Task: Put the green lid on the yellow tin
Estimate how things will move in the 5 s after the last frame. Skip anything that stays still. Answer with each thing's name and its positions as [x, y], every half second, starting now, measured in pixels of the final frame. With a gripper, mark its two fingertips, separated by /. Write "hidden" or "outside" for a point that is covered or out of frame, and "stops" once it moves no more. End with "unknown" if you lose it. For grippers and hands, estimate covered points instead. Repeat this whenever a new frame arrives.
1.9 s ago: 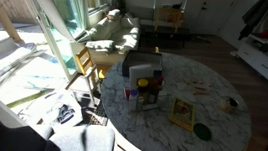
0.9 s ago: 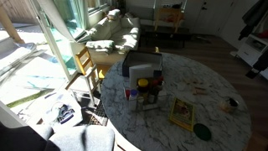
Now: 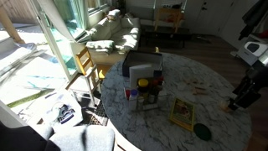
green round lid: [202, 132] [202, 132] [202, 132] [202, 132] [202, 132] [202, 130] [203, 126] [205, 120] [207, 114] [210, 103] [216, 94]
gripper: [234, 94]/[231, 107] [216, 116]/[218, 132] [209, 128]/[213, 145] [203, 123]/[205, 138] [200, 117]/[200, 131] [201, 120]/[201, 128] [200, 121]/[200, 121] [201, 119]/[201, 119] [208, 105]/[208, 106] [209, 99]/[209, 99] [219, 87]/[219, 88]

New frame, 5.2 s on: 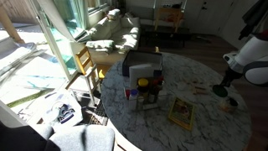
green round lid: [220, 91] [222, 93] [224, 94] [228, 96] [230, 99] [231, 100] stops
gripper: [221, 86]/[221, 87] [223, 88]/[223, 89] [224, 89]/[224, 89] [228, 90]/[228, 90] [228, 93]/[228, 93] [229, 94]/[229, 94] [229, 95]/[229, 95] stops

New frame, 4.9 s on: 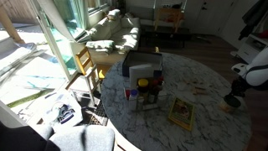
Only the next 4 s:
gripper: [230, 96]/[231, 96] [232, 96]/[232, 97] [231, 96]/[231, 96] [230, 95]/[230, 95] [230, 94]/[231, 97] [230, 86]/[232, 95] [232, 71]/[234, 82] [238, 64]/[239, 76] [251, 68]/[252, 79]

